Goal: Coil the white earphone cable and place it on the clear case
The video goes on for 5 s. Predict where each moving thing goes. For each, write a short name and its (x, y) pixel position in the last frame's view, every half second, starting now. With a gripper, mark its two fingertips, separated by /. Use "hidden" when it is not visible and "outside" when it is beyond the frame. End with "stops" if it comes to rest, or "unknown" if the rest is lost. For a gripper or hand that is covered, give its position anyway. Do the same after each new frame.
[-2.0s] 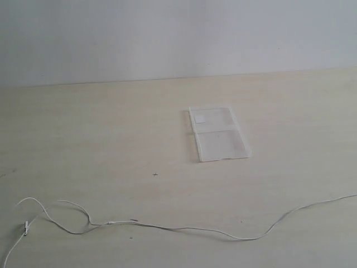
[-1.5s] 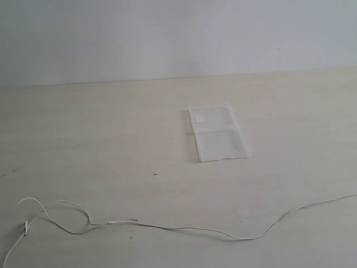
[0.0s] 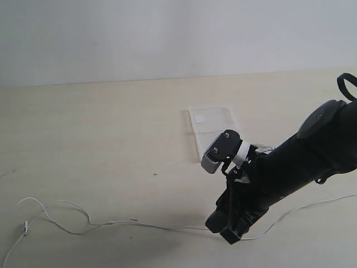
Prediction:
white earphone cable: (159, 225) (159, 225) (159, 225) (159, 224) (161, 213) (159, 161) (192, 106) (205, 90) (168, 105) (180, 111) (173, 114)
robot's right gripper: (209, 229)/(220, 208) (211, 239)/(221, 218) (216, 241)/(222, 226) (219, 240)/(222, 229) (224, 230)/(224, 230) (192, 86)/(192, 85) outside outside stops

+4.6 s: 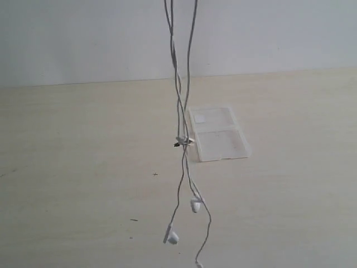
white earphone cable: (185, 112) (170, 114) (162, 112) (172, 115) (169, 115) (148, 109) (144, 106) (141, 97) (145, 95) (145, 97) (143, 100)
robot's left gripper: outside outside outside outside outside outside (64, 52)/(102, 57) (80, 64)/(119, 78) (130, 51)/(166, 71) (168, 67)/(206, 91) (173, 78)/(193, 91)

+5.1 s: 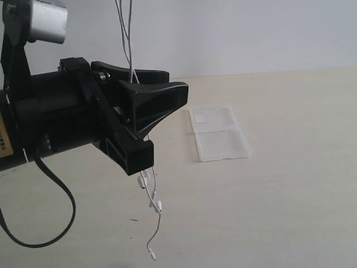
white earphone cable: (142, 100) (147, 100) (147, 100) (144, 100) (122, 95) (91, 97) (63, 122) (28, 156) (33, 154) (32, 154) (27, 148)
robot's left gripper: (172, 79)/(192, 92) (167, 77)/(186, 90) (166, 82)/(175, 87) (166, 88)/(171, 91) (149, 84)/(150, 85) (97, 56)/(98, 56) (60, 70)/(61, 71) (5, 64)/(6, 65) outside/(0, 62) stops
robot's right gripper: outside outside outside outside outside outside (246, 68)/(273, 50) (111, 89)/(133, 75) (33, 159)/(61, 129) outside/(10, 104) outside/(25, 100)

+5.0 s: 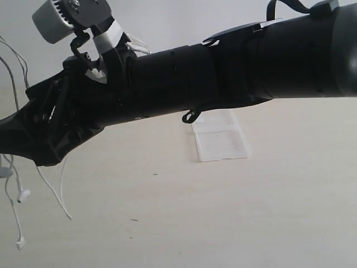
white earphone cable: (27, 148) (40, 156) (30, 155) (32, 159) (22, 171) (22, 162) (28, 157) (33, 152) (32, 148) (31, 144) (31, 142)
robot's left gripper: outside/(1, 61) outside/(1, 62) outside/(0, 63) outside outside outside outside outside stops
robot's right gripper: outside/(25, 100) outside/(24, 122) outside/(47, 107) outside/(19, 112) outside/(14, 119) outside/(19, 112) outside/(30, 107) outside/(16, 116) outside/(31, 107) outside/(25, 122) outside/(16, 128)

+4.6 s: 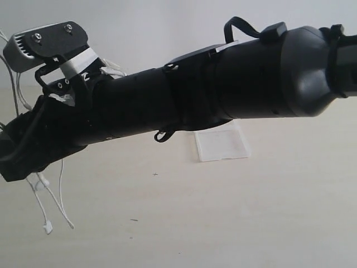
white earphone cable: (31, 142) (31, 142) (31, 137) (32, 134) (30, 136) (29, 139) (29, 143) (32, 144) (36, 145) (38, 146) (34, 145)
robot's right gripper: outside/(22, 124) outside/(16, 128) outside/(17, 128) outside/(15, 129) (0, 139)/(9, 134) outside/(17, 131) outside/(13, 130) outside/(4, 130) outside/(5, 135) (1, 132)/(16, 123) outside/(11, 121)

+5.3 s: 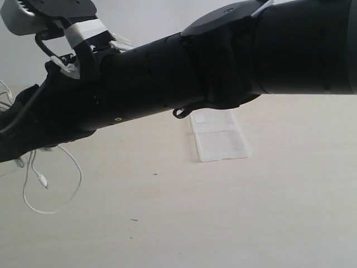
white earphone cable: (28, 145) (55, 168) (49, 168) (20, 147) (7, 127) (16, 112) (60, 91) (149, 80) (218, 88) (207, 97) (211, 116)
robot's left gripper: outside outside outside outside outside outside/(2, 143) outside/(12, 182) outside outside stops
robot's right gripper: outside/(10, 121) (39, 161)/(52, 151) (1, 157)/(17, 144) outside outside outside outside/(10, 43) (158, 55)/(170, 52) (213, 61)/(223, 57) (206, 83)/(215, 80) (206, 102)/(214, 99)

